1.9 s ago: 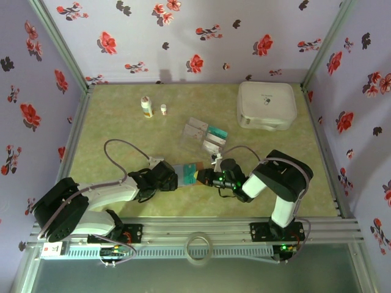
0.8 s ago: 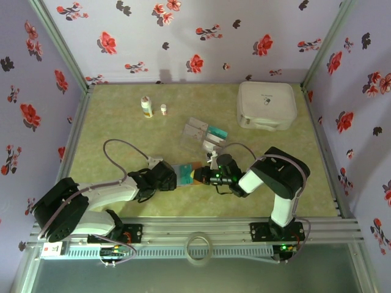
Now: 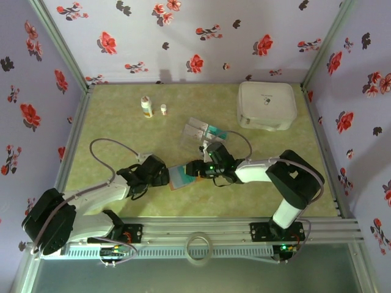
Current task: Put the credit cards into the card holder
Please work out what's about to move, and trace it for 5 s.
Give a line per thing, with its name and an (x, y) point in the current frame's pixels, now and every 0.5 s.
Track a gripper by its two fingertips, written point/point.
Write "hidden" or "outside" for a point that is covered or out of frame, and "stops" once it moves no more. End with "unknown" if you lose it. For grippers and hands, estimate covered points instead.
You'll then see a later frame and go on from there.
teal credit card: (186, 174) (186, 174) (186, 174) (185, 174) (181, 175) (178, 176) stops
robot's right gripper: (186, 170)/(194, 171) (194, 165)/(196, 164) (196, 169)/(196, 169) (192, 172)/(192, 172) (188, 173)/(188, 173) (184, 174)/(184, 174) (180, 174)/(180, 174) (184, 167)/(184, 167) (183, 168)/(183, 168) (179, 169)/(179, 169) (181, 164)/(181, 164)

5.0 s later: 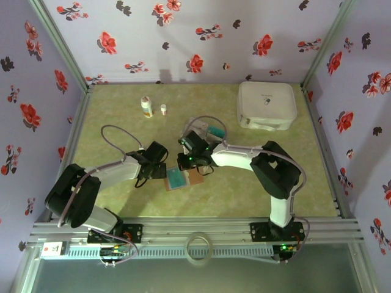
robot's left gripper: (138, 172)/(159, 171) (138, 172)/(159, 171) (138, 172)/(160, 171) (138, 167)/(159, 165) (137, 171)/(158, 169) (136, 180)/(158, 179) (138, 181)/(160, 180) (139, 181)/(161, 180) (142, 174)/(164, 173) (156, 172)/(175, 170) (161, 173)/(180, 170)
robot's right gripper: (181, 164)/(181, 164) (182, 165)/(182, 165) (180, 170)/(180, 170) (181, 163)/(187, 162) (194, 168)/(194, 168) (189, 179)/(189, 179) (182, 179)/(182, 179) (179, 179)/(179, 179) (193, 163)/(202, 162) (206, 167)/(211, 167) (208, 170)/(208, 170)

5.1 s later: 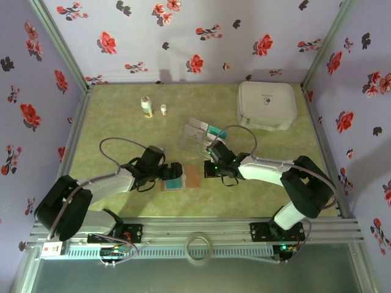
brown leather card holder: (180, 178) (180, 177) (186, 176) stops
robot's left gripper: (161, 173)/(180, 170) (162, 171)/(181, 168) (177, 165)/(195, 164) (187, 169)/(205, 167) (187, 169)/(205, 167) (166, 148)/(185, 143) (149, 154)/(169, 148) (150, 161)/(169, 156) (145, 161)/(164, 154) (148, 161)/(167, 156) (158, 167)/(178, 166)
robot's right gripper: (207, 170)/(207, 170) (206, 169)/(206, 169) (206, 169)/(206, 169) (217, 164)/(222, 165) (220, 164)/(226, 165) (199, 170)/(202, 170) (186, 174)/(186, 174) (190, 176)/(190, 176) (177, 178)/(177, 178) (191, 178)/(191, 178) (190, 180)/(190, 180)

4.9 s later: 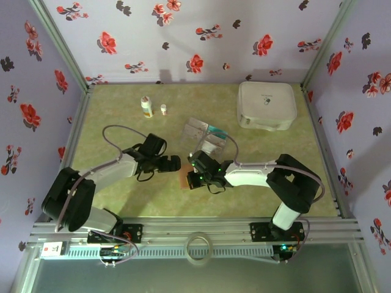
robot's right gripper: (190, 180)/(190, 180) (190, 179)/(190, 179) (191, 174)/(195, 173) (204, 169)/(211, 168) (204, 170)/(208, 169) (206, 169)/(206, 169) (197, 169)/(197, 169) (192, 171)/(192, 171) (191, 174)/(191, 174) stops

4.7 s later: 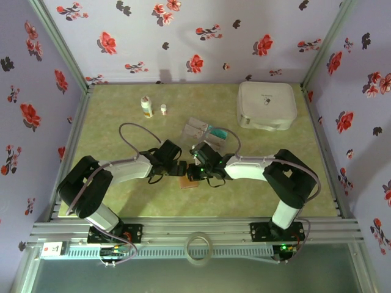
robot's right gripper: (189, 175)/(189, 175) (189, 175)/(189, 175) (190, 174)/(190, 174) (189, 173)/(189, 173) (190, 171)/(190, 171) (190, 171)/(190, 171) (190, 171)/(190, 171) (195, 167)/(195, 167) (194, 167)/(194, 167) (193, 170)/(193, 170) (191, 170)/(191, 170)

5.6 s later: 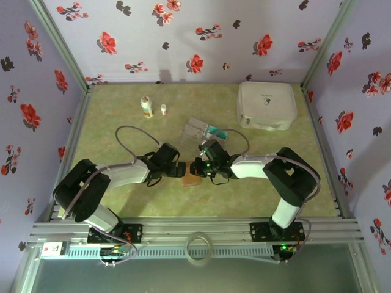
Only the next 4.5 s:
robot's left gripper: (161, 166)/(181, 168) (161, 166)/(181, 168) (161, 166)/(181, 168) (161, 166)/(181, 168) (161, 164)/(181, 167) (137, 138)/(160, 138) (107, 140)/(131, 137) (99, 143)/(122, 140) (109, 140)/(130, 139) (108, 136)/(130, 135)
robot's right gripper: (191, 171)/(191, 171) (192, 170)/(192, 170) (192, 170)/(192, 170) (191, 170)/(194, 171) (199, 151)/(216, 154) (248, 153)/(269, 159) (283, 148)/(304, 161) (281, 140)/(301, 151) (273, 135)/(293, 143) (266, 133)/(287, 138)

